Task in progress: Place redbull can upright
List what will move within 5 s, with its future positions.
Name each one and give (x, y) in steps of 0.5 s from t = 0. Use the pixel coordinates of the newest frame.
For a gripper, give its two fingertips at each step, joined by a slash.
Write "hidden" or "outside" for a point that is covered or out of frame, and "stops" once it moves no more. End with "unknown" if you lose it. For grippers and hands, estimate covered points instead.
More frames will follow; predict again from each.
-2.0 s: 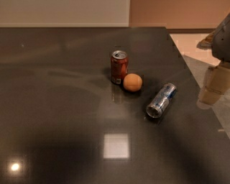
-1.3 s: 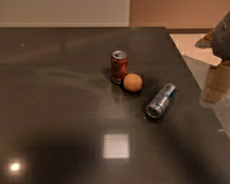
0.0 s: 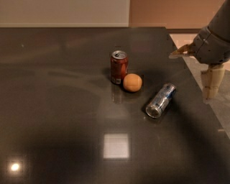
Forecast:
silver and blue Red Bull can: (161, 101) (161, 101) (161, 101) (162, 101) (164, 102) (165, 101) (165, 97) (166, 96) (164, 94) (164, 94) (163, 92)
robot gripper: (170, 57)/(207, 102) (161, 69)/(204, 108) (152, 82)/(201, 115) (150, 90)/(195, 115) (154, 94)/(184, 110) (157, 96)/(177, 105) (157, 92)/(177, 101) (156, 91)/(177, 98) (151, 89)/(173, 93) (151, 89)/(173, 93) (150, 88)/(172, 91)

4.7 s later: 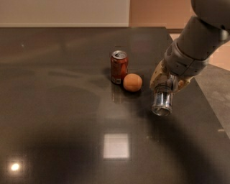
silver and blue Red Bull can: (164, 94) (163, 91) (162, 88) (158, 82) (154, 79) (151, 78) (150, 79) (149, 79) (147, 79) (144, 81) (138, 85)
robot gripper: (151, 89)/(173, 93) (150, 87)/(171, 90) (149, 86)/(169, 86) (145, 80)/(164, 79) (141, 77)/(157, 74) (138, 76)/(152, 71) (137, 77)/(149, 69) (136, 78)/(147, 68) (134, 79)/(145, 67) (131, 80)/(142, 67) (126, 84)/(137, 72)

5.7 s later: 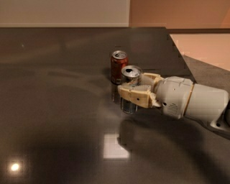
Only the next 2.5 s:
silver and blue Red Bull can: (130, 90) (123, 94) (117, 97) (112, 100) (110, 102) (109, 105)
robot gripper: (119, 89)/(131, 77) (112, 94)/(126, 80) (106, 98)/(119, 84) (101, 102)/(113, 86) (99, 105)/(111, 89) (98, 106)/(110, 91)

